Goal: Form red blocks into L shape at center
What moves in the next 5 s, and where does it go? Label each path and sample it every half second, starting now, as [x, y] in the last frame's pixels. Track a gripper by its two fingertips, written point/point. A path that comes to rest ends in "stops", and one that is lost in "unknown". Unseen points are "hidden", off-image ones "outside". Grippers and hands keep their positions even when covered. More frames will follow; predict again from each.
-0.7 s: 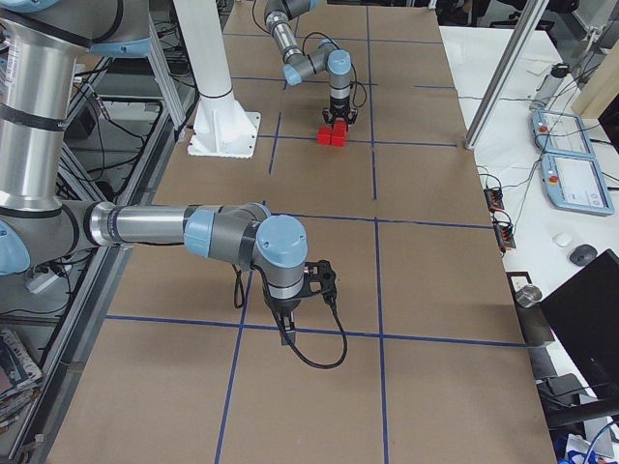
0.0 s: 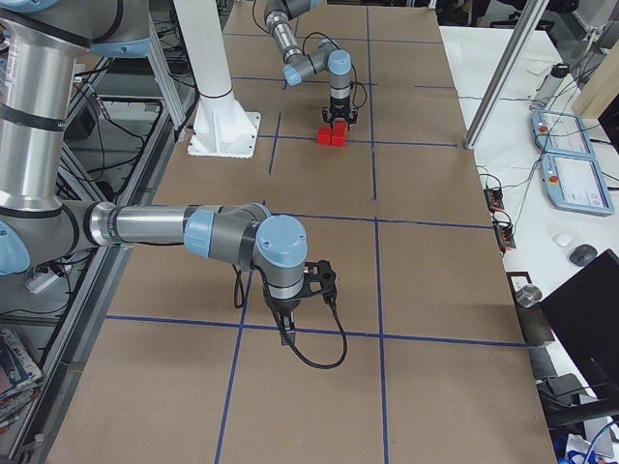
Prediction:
robot's left gripper: [332, 132]/[346, 133] [330, 128]/[350, 129] [328, 109]/[347, 114] [328, 84]/[342, 92] [334, 61]/[337, 70] [348, 33]/[344, 43] [346, 3]/[342, 11] outside/[327, 3] stops
robot's right gripper: [280, 302]/[286, 338] [281, 301]/[287, 337] [281, 301]/[287, 337] [281, 301]/[287, 337] [281, 301]/[287, 337] [281, 302]/[286, 338] [281, 301]/[285, 337] [290, 295]/[292, 330] [294, 290]/[297, 324] stops

